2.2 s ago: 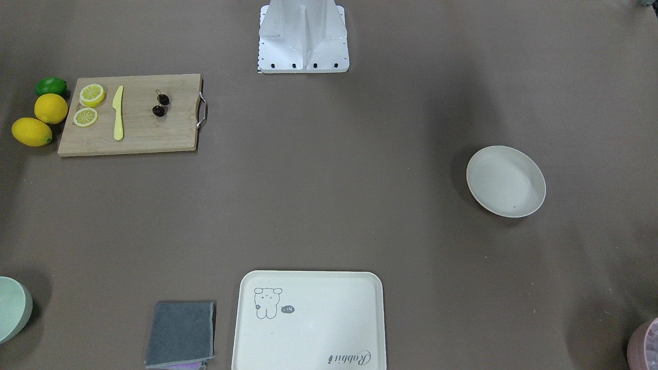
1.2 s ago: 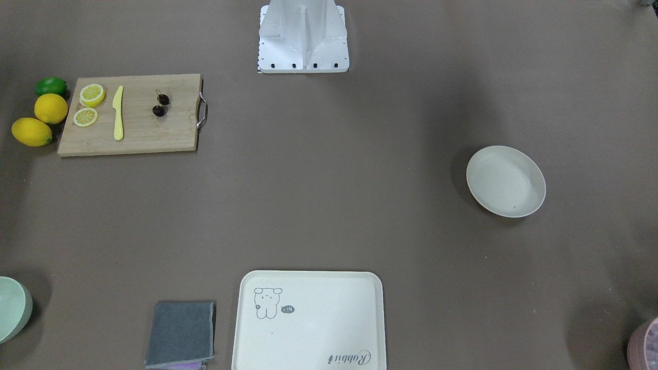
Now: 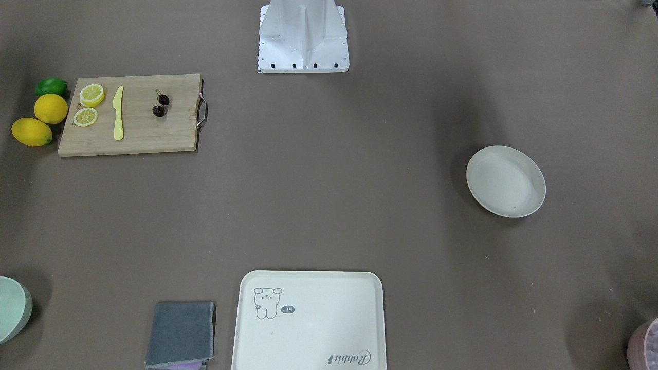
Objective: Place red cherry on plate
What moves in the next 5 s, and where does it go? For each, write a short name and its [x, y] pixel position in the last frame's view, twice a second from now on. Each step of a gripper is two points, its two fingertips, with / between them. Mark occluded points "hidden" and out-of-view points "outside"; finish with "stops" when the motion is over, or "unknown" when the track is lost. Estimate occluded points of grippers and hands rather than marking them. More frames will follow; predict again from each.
round white plate: [506, 182] [506, 182] [506, 182] [506, 182] [498, 182] [440, 179] [381, 177] [327, 174] [320, 171] [312, 169] [307, 166]
robot's left gripper: outside [641, 169]/[603, 158] [570, 181]/[539, 173] [547, 186]/[527, 180] [536, 185]/[533, 185] [501, 196]/[500, 196] [427, 195]/[425, 195] [363, 173]/[362, 172] [347, 164]/[344, 164] [366, 163]/[339, 160] [429, 163]/[397, 158]
robot's right gripper: outside outside [68, 156]/[26, 159] [79, 155]/[39, 159] [79, 155]/[39, 159] [80, 155]/[39, 159] [80, 155]/[39, 159] [80, 155]/[39, 159] [81, 155]/[41, 158] [113, 152]/[76, 154] [151, 120]/[116, 119]

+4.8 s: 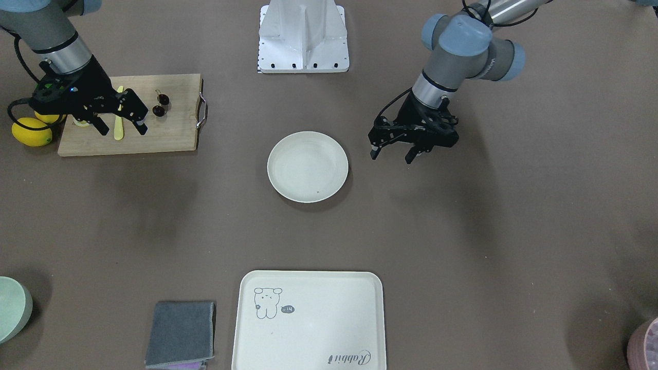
pair of dark red cherries: [160, 105] [160, 105] [160, 105] [160, 105] [160, 104] [160, 104] [192, 116] [235, 132] [277, 147] [294, 157] [300, 165]
robot's left gripper: [405, 162]/[373, 157] [465, 164]/[433, 161] [472, 166]/[440, 163] stops
robot's right gripper: [144, 133]/[108, 133] [168, 106]/[135, 102] [166, 101]/[146, 99] [161, 98]/[153, 97] [157, 97]/[150, 96] [156, 96]/[154, 95] [161, 96]/[160, 96] [212, 114]/[211, 114] [275, 136]/[274, 136] [301, 157]/[299, 156] [307, 146]/[283, 142]

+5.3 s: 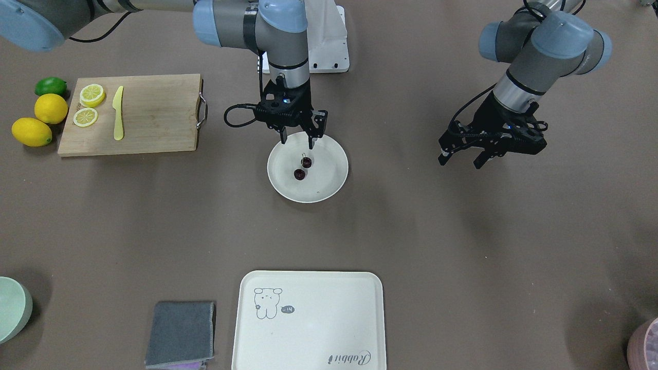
robot's left gripper: [513, 166]/[479, 161] [653, 154]/[610, 146] outside stops
robot's right gripper: [286, 139]/[250, 133] [179, 152]/[134, 149] [27, 146]/outside outside outside outside outside outside outside stops

